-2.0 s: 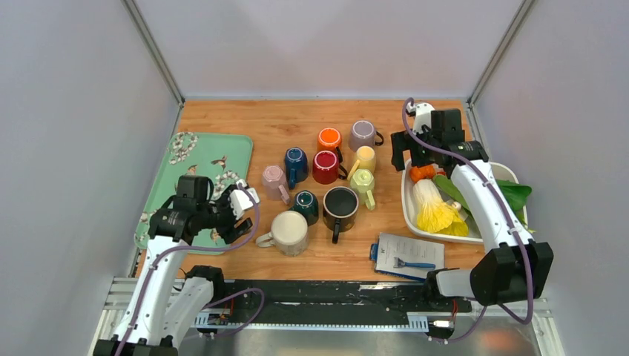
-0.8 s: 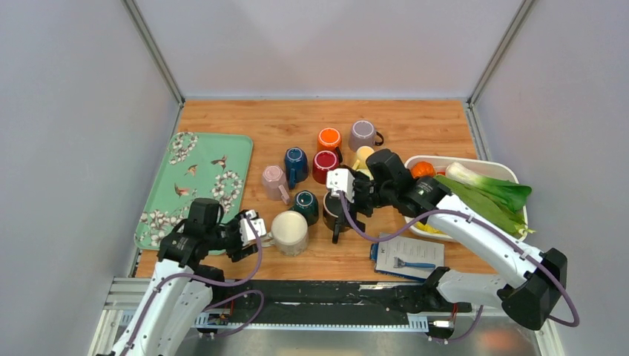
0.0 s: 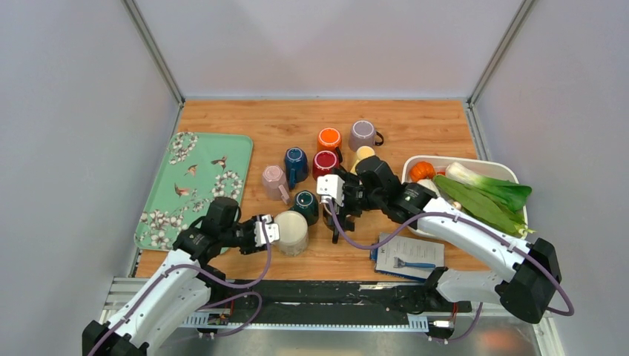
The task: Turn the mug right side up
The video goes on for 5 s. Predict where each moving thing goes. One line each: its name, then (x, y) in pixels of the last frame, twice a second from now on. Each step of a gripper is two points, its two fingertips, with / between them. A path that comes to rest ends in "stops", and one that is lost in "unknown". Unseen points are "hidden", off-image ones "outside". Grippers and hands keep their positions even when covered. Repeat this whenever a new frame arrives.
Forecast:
cream floral mug with green interior: (290, 233) (291, 237) (288, 240) (279, 238) (270, 237) (266, 230) (267, 220) (269, 207) (270, 204) (272, 204) (262, 208)
robot's left gripper: (269, 231)/(270, 244) (271, 236)/(271, 241) (268, 238)/(268, 243) (257, 235)/(258, 239) (247, 235)/(248, 239) (246, 231)/(248, 234) (249, 219)/(251, 222) (249, 208)/(252, 210) (258, 195)/(260, 195) (268, 196)/(268, 193) (264, 196)/(264, 194)
robot's right gripper: (329, 221)/(331, 189) (330, 223)/(333, 191) (331, 224)/(335, 192) (332, 222)/(334, 190) (324, 207)/(325, 175) (323, 208)/(325, 176) (322, 209)/(324, 177) (319, 208)/(322, 176) (303, 206)/(306, 172) (285, 196)/(290, 165) (299, 202)/(302, 170)

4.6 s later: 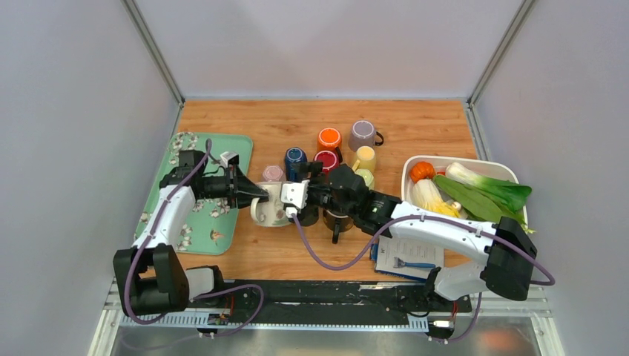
cream floral mug with green interior: (272, 205) (261, 208) (250, 212) (249, 222) (248, 232) (248, 232) (248, 227) (249, 224) (250, 225) (252, 235) (253, 248)
robot's left gripper: (268, 197)/(268, 194) (263, 195)/(263, 194) (250, 199)/(250, 198) (246, 207)/(246, 205) (248, 211)/(247, 209) (243, 217)/(243, 202) (213, 208)/(222, 195) (202, 175)/(218, 182) (209, 191)/(213, 214) (238, 218)/(233, 245) (242, 230)/(237, 255)
robot's right gripper: (287, 197)/(291, 166) (298, 205)/(301, 173) (283, 227)/(286, 196) (265, 234)/(269, 204) (260, 244)/(264, 215) (265, 235)/(269, 207) (268, 227)/(271, 202) (268, 227)/(273, 201) (267, 228)/(272, 204) (269, 221)/(277, 201) (271, 224)/(276, 200)

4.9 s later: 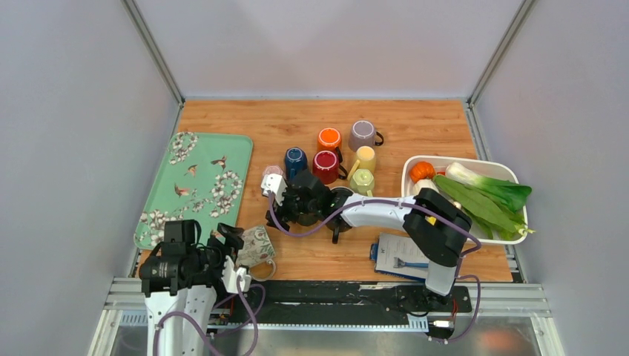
cream floral mug with green interior: (254, 248) (252, 249) (250, 250) (249, 250) (248, 250) (250, 242) (257, 224) stops
robot's left gripper: (243, 231)/(237, 256) (213, 190)/(227, 213) (198, 182)/(223, 187) (190, 182)/(216, 183) (190, 182)/(215, 183) (192, 164)/(217, 171) (219, 208)/(231, 235) (232, 221)/(236, 245) (236, 219)/(234, 239) (239, 219)/(238, 228) (239, 222)/(239, 226)
robot's right gripper: (268, 223)/(275, 200) (278, 221)/(272, 196) (267, 231)/(260, 211) (261, 238)/(255, 226) (258, 249)/(255, 246) (256, 228)/(256, 228) (260, 206)/(260, 205) (262, 207)/(262, 206) (262, 206)/(262, 206) (262, 206)/(262, 206) (265, 213)/(268, 198)

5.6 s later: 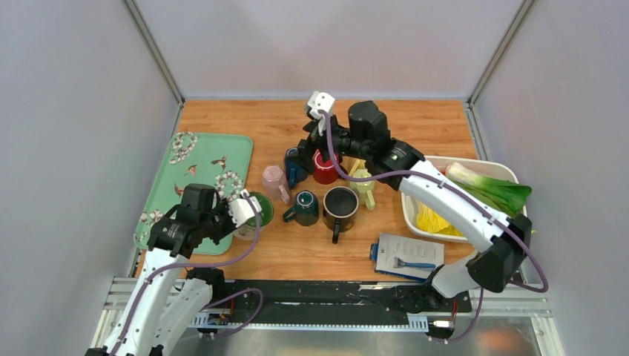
cream floral mug with green interior: (253, 214) (216, 196) (199, 183) (204, 177) (206, 168) (193, 150) (184, 142) stops
robot's left gripper: (231, 222)/(233, 226) (199, 216)/(203, 218) (189, 204)/(193, 205) (195, 202)/(198, 203) (198, 185)/(201, 185) (184, 166)/(187, 166) (175, 156)/(179, 156) (177, 157)/(183, 158) (177, 165)/(192, 164) (190, 163)/(204, 161) (196, 152)/(210, 150)
robot's right gripper: (288, 156)/(304, 129) (307, 142)/(330, 120) (311, 140)/(335, 121) (311, 138)/(335, 120) (311, 141)/(334, 123) (314, 147)/(336, 127) (316, 152)/(336, 130) (315, 153)/(336, 130) (315, 155)/(335, 132) (315, 157)/(335, 134) (317, 161)/(336, 138)

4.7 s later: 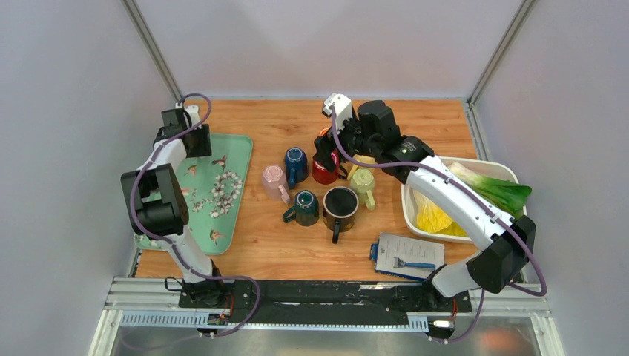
black patterned mug: (340, 209) (340, 209) (340, 209) (340, 209) (340, 209) (340, 209) (340, 209) (335, 216) (331, 224) stops
robot's left gripper: (195, 152)/(210, 151) (200, 151)/(214, 148) (201, 149)/(216, 146) (201, 154)/(215, 153) (205, 156)/(218, 155) (207, 161)/(221, 161) (208, 172)/(223, 173) (211, 173)/(225, 174) (217, 179)/(230, 179) stops
robot's right gripper: (315, 157)/(335, 135) (317, 161)/(336, 139) (318, 161)/(338, 138) (329, 164)/(349, 140) (345, 188)/(360, 161) (356, 221)/(363, 193) (341, 209)/(358, 189) (333, 214)/(342, 199) (333, 224)/(343, 200) (337, 232)/(351, 211) (339, 234)/(355, 215)

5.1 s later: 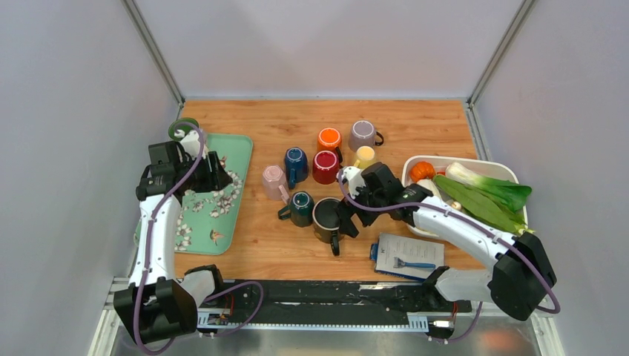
black patterned mug: (329, 220) (330, 219) (330, 217) (330, 213) (330, 211) (331, 210) (332, 208) (334, 207) (340, 202) (335, 181) (335, 168)
robot's left gripper: (219, 180)/(232, 179) (219, 180)/(232, 179) (219, 180)/(232, 179) (218, 179)/(231, 178) (216, 179)/(230, 178) (216, 178)/(230, 177) (217, 173)/(230, 173) (213, 165)/(227, 166) (229, 156)/(242, 163) (254, 146)/(265, 162) (293, 165)/(298, 185)
robot's right gripper: (341, 230)/(358, 212) (348, 224)/(366, 205) (340, 227)/(357, 209) (343, 220)/(362, 202) (338, 238)/(351, 214) (342, 226)/(361, 208) (342, 232)/(352, 213) (345, 228)/(350, 222) (355, 226)/(357, 223) (350, 205)/(351, 203) (336, 172)/(337, 173)

